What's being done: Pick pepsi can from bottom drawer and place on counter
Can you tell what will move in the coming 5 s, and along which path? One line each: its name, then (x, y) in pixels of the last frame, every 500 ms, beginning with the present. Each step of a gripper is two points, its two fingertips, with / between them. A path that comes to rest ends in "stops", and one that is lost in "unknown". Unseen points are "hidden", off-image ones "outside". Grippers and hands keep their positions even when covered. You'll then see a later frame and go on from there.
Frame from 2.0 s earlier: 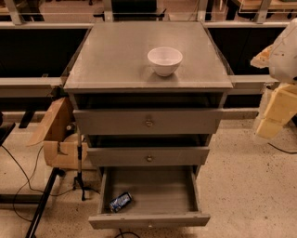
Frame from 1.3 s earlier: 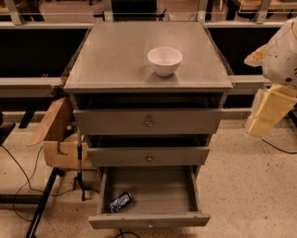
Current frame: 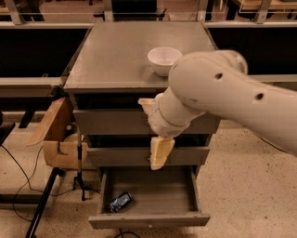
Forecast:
robot gripper with yellow fingers: (139, 101)/(155, 168) (118, 115)/(136, 175) (98, 129)/(116, 182) (79, 142)/(100, 187) (65, 151)/(91, 189) (63, 152)/(90, 189) (62, 154)/(89, 190) (76, 158)/(103, 193) (94, 165)/(119, 200) (108, 172)/(131, 204) (115, 177)/(141, 203)

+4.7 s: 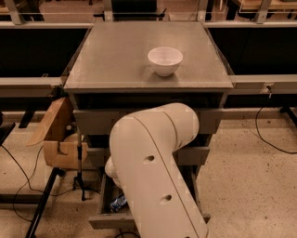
robot gripper with yellow fingers: (111, 174)/(135, 204) (117, 178)/(144, 202) (116, 181)/(145, 201) (116, 182)/(147, 202) (110, 184)/(142, 202) (100, 187)/(133, 202) (99, 189)/(132, 204) (104, 189)/(134, 207) (110, 188)/(138, 208) (112, 189)/(138, 208) (112, 193)/(132, 207)

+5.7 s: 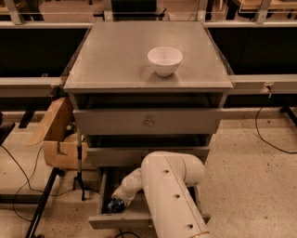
blue pepsi can: (117, 204) (121, 204) (124, 202) (129, 200) (142, 209) (157, 224) (163, 222) (164, 207) (164, 185) (166, 157) (161, 117)
robot gripper with yellow fingers: (112, 198)/(126, 207) (116, 197)/(129, 206) (119, 195)/(133, 204) (125, 192)/(139, 202) (138, 200)/(153, 211) (154, 215)/(171, 225) (160, 212)/(178, 222) (161, 197)/(179, 206) (161, 176)/(180, 184) (163, 148)/(182, 156) (153, 107)/(177, 116)

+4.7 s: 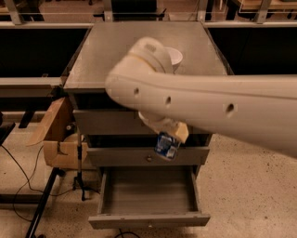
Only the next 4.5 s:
blue pepsi can: (168, 144) (156, 108) (142, 79) (128, 58) (118, 46) (118, 49) (123, 48) (119, 47) (117, 45) (108, 48)
robot gripper with yellow fingers: (164, 134)/(184, 143) (148, 96)/(172, 107) (133, 65)/(157, 80) (122, 43)/(142, 63) (115, 32)/(131, 54) (117, 36)/(129, 58) (121, 37)/(132, 58) (117, 36)/(128, 56) (115, 34)/(125, 53) (110, 21)/(133, 65)

